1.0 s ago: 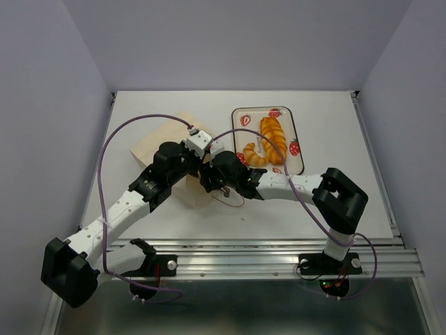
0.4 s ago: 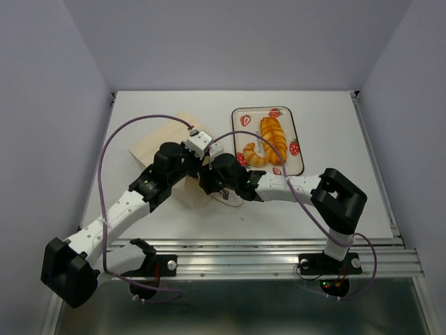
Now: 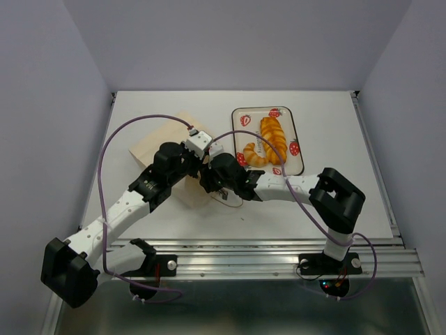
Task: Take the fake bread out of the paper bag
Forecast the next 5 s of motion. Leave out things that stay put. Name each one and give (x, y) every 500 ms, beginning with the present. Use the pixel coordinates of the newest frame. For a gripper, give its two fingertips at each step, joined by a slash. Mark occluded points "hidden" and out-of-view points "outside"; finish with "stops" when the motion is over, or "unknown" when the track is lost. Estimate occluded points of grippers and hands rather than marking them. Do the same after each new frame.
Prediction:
brown paper bag: (179, 158) (180, 158) (182, 157) (176, 155) (171, 154) (168, 153) (169, 154) (167, 156) (166, 156) stops
small golden croissant: hidden hidden (197, 155) (202, 160) (212, 170) (229, 157) (260, 128) (245, 120) (247, 124) (248, 126) (248, 128)
metal tongs: (208, 176) (210, 177) (224, 181) (236, 184) (254, 193) (268, 187) (282, 157) (272, 143) (272, 148) (271, 150) (271, 152)
robot's left gripper: (204, 156)/(204, 156) (204, 153)/(204, 153) (204, 149)/(204, 149) (198, 144)/(198, 144) (193, 141)/(193, 141) (191, 140)/(191, 140) (188, 137)/(188, 137) (182, 137)/(182, 137) (179, 137)/(179, 137) stops
robot's right gripper: (200, 183)/(207, 179) (206, 182)/(213, 178) (219, 184)/(226, 181) (234, 189)/(240, 186) (250, 198)/(256, 195) (265, 189)/(272, 187) (279, 157)/(286, 159) (268, 143)/(270, 148) (269, 147)/(268, 153) (270, 148)/(267, 155) (269, 151)/(266, 158)

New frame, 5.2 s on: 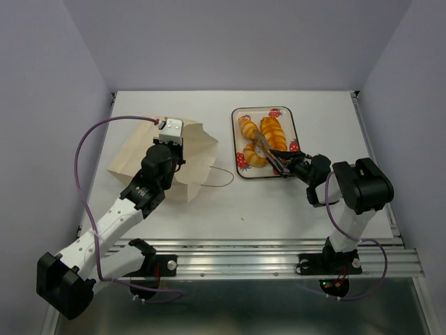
brown paper bag: (163, 158) (163, 158) (162, 158) (162, 158) (162, 158) (162, 159) (161, 160) (159, 160) (153, 159) (151, 162) (149, 165)
metal tongs: (270, 153) (270, 151) (269, 149) (268, 149) (268, 151) (277, 145) (295, 131) (315, 131) (332, 147) (330, 146) (328, 146)
robot's left gripper: (178, 139)/(178, 139) (176, 139)/(176, 139) (176, 139)/(176, 139) (176, 139)/(176, 139) (176, 139)/(176, 139) (176, 140)/(176, 140) (176, 141)/(176, 141) (179, 143)/(179, 143) (180, 147)/(180, 147) (172, 139)/(192, 143) (162, 124)/(189, 123)
robot's right gripper: (269, 151)/(266, 157) (268, 149)/(266, 155) (267, 145)/(263, 155) (266, 145)/(262, 155) (265, 151)/(262, 161) (263, 146)/(262, 149) (272, 127)/(274, 129) (319, 134)/(323, 134) (328, 151)/(332, 151) (321, 145)/(342, 147) (342, 113)/(365, 123)

